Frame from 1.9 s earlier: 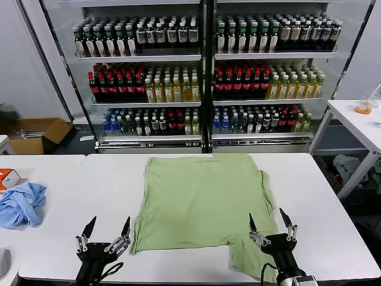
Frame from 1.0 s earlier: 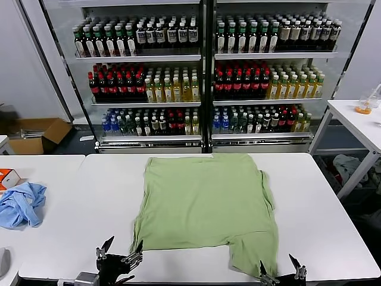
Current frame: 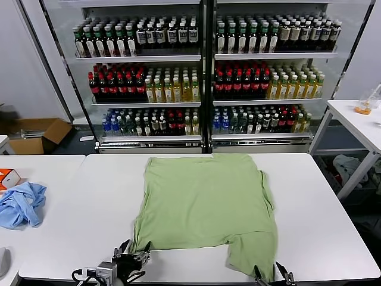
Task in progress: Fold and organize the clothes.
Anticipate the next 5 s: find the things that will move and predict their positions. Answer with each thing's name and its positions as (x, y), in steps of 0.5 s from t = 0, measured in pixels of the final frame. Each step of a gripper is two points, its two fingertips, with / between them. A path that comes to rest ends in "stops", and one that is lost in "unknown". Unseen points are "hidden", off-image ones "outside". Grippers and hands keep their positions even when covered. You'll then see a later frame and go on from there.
light green shirt: (206, 206) (205, 203) (203, 200) (203, 197) (203, 190) (203, 188) (203, 188) (203, 188) (203, 188) (203, 190) (204, 198)
robot's left gripper: (130, 242)/(147, 243) (136, 244)/(139, 244) (133, 233)/(135, 233) (134, 219)/(136, 219) (136, 208)/(137, 208) (139, 202)/(140, 202) (142, 198)/(144, 198) (135, 199)/(148, 201) (130, 205)/(149, 207) (138, 208)/(145, 208) (140, 212)/(142, 212)
robot's right gripper: (279, 270)/(260, 273) (269, 270)/(266, 270) (272, 245)/(271, 245) (276, 218)/(274, 219) (277, 198)/(275, 198) (273, 185)/(271, 186) (267, 180)/(265, 180) (270, 184)/(257, 188) (278, 201)/(256, 205) (271, 210)/(259, 212) (267, 215)/(265, 215)

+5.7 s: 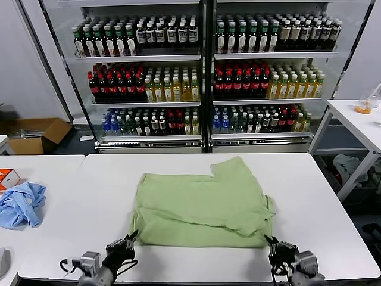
light green shirt: (204, 209) (205, 223) (205, 224) (205, 224) (205, 224) (205, 224) (205, 223) (206, 223) (207, 223) (206, 230) (206, 236)
robot's left gripper: (134, 232)/(136, 233) (127, 248)/(133, 249) (115, 219)/(135, 222) (123, 192)/(145, 195) (128, 186)/(148, 188) (133, 188)/(147, 190) (142, 191)/(144, 192) (141, 187)/(142, 187) (141, 195)/(142, 195) (138, 211)/(139, 211) (136, 219)/(141, 220)
robot's right gripper: (271, 237)/(269, 238) (282, 241)/(273, 244) (280, 205)/(258, 210) (263, 174)/(242, 177) (254, 164)/(235, 167) (247, 169)/(232, 170) (240, 172)/(237, 172) (243, 165)/(241, 165) (257, 167)/(255, 167) (268, 191)/(266, 191) (272, 209)/(267, 209)

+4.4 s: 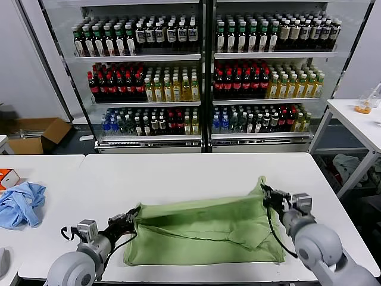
light green shirt: (207, 229) (206, 235) (206, 236) (206, 236) (192, 235) (175, 235) (135, 229) (158, 230) (168, 231) stops
robot's left gripper: (138, 207)/(139, 208) (137, 219)/(140, 219) (125, 222)/(142, 222) (122, 230)/(143, 230) (130, 233)/(136, 233) (107, 226)/(109, 225) (67, 207)/(69, 207) (119, 197)/(120, 197) (165, 202)/(166, 201) (179, 210)/(187, 208) (145, 215)/(164, 211)
robot's right gripper: (266, 185)/(264, 185) (272, 208)/(269, 208) (277, 214)/(260, 216) (281, 218)/(257, 221) (282, 217)/(258, 220) (285, 213)/(260, 217) (284, 211)/(259, 215) (281, 207)/(256, 212) (282, 204)/(257, 210) (282, 201)/(258, 207) (282, 201)/(258, 206)

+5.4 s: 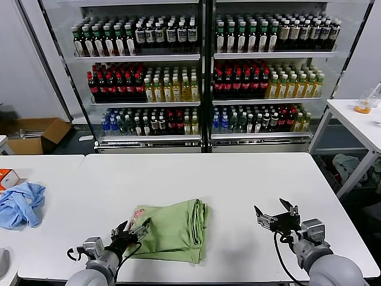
light green shirt: (170, 232) (171, 232) (171, 231) (137, 223) (101, 209) (126, 205) (165, 205) (177, 206) (179, 207) (178, 207) (184, 204)
robot's left gripper: (128, 220)/(149, 217) (134, 223)/(148, 220) (143, 221)/(146, 220) (131, 213)/(132, 212) (67, 182)/(68, 181) (129, 186)/(130, 186) (193, 191)/(195, 191) (204, 186)/(214, 186) (152, 189)/(172, 185) (116, 200)/(138, 195) (108, 205)/(131, 199)
robot's right gripper: (283, 201)/(258, 206) (285, 200)/(260, 206) (287, 199)/(261, 205) (289, 198)/(263, 204) (290, 192)/(264, 198) (291, 191)/(264, 197) (295, 192)/(269, 197) (293, 191)/(267, 195) (266, 191)/(243, 195) (227, 193)/(208, 195) (215, 192)/(208, 192)

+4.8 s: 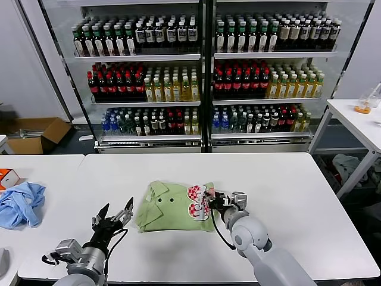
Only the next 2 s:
light green shirt: (177, 207) (194, 199) (211, 191) (214, 189) (217, 188)
robot's right gripper: (217, 193)/(206, 194) (214, 189)/(213, 189) (235, 177)/(233, 177) (256, 163)/(248, 165) (279, 168)/(256, 173)

